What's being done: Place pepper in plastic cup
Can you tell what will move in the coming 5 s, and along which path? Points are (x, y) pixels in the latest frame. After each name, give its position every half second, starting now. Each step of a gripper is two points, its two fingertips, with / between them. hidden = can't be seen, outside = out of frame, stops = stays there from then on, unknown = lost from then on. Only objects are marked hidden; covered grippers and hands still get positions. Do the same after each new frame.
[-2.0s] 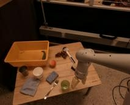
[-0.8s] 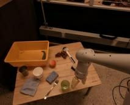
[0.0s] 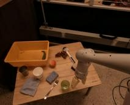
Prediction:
robot's right gripper: (72, 87)/(82, 82) (70, 82)/(80, 77) (60, 70)/(69, 64) (50, 58)/(60, 53) (48, 55)/(59, 52) (44, 56)/(56, 54) (41, 54)/(53, 53) (41, 48)/(52, 47) (38, 47)/(49, 46) (35, 49)/(46, 48) (35, 53)/(46, 51)

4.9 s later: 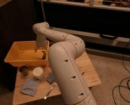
yellow plastic bin: (28, 54) (28, 54) (28, 54) (29, 54) (30, 54) (31, 54) (31, 54) (31, 54) (33, 54) stops
green pepper: (44, 55) (44, 55) (44, 55) (45, 55) (45, 55) (46, 55) (46, 54) (47, 54) (48, 53) (48, 53) hidden
robot's right gripper: (35, 52)/(46, 51) (33, 53)/(44, 52) (34, 57)/(45, 55) (36, 59)/(46, 57) (37, 59)/(48, 57) (37, 59)/(47, 58) (37, 60)/(48, 58) (39, 59)/(49, 58) (41, 59)/(51, 57) (42, 59)/(50, 57) (44, 59)/(46, 59)

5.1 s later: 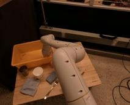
robot's right gripper: (45, 59)/(45, 59) (44, 58)/(45, 58) (43, 54)/(44, 54) (42, 52)/(43, 52) (40, 55)/(48, 54) (41, 57)/(50, 53) (42, 54)/(50, 49) (42, 54)/(51, 49) (43, 55)/(51, 51) (43, 55)/(51, 52) (43, 55)/(51, 52)

